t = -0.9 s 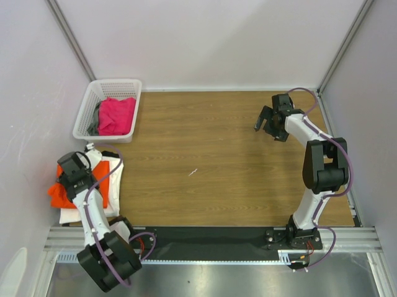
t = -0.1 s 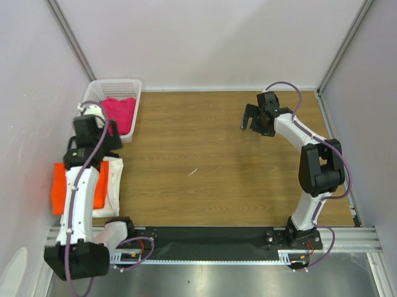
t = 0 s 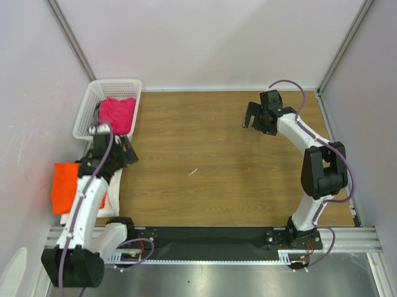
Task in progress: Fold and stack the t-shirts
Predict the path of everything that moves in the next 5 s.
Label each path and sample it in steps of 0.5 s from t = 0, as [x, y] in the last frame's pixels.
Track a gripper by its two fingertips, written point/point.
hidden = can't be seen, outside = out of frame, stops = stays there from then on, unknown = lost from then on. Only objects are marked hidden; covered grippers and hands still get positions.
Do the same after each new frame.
robot's left gripper: [114, 165]/[133, 156] [118, 183]/[137, 171] [110, 174]/[130, 161] [109, 191]/[122, 173] [103, 197]/[114, 177] [110, 187]/[123, 170] [115, 180]/[130, 166] [118, 164]/[135, 153] [101, 132]/[122, 121] [89, 174]/[105, 157] [90, 165]/[105, 147]
robot's right gripper: [245, 126]/[264, 132] [245, 125]/[264, 130] [219, 141]/[236, 145] [242, 124]/[258, 130] [241, 127]/[257, 133] [240, 129]/[256, 136] [239, 130]/[256, 137] [240, 130]/[257, 136] [241, 114]/[257, 121] [249, 108]/[264, 117] [252, 104]/[269, 113]

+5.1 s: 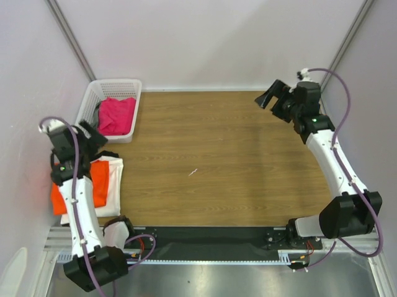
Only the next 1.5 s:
robot's left gripper: [85, 153]/[102, 136] [118, 116]/[141, 113] [137, 148]/[156, 145] [130, 148]/[147, 142]
robot's right gripper: [257, 100]/[273, 110] [276, 107]/[295, 117] [277, 136]/[295, 146] [271, 153]/[286, 162]

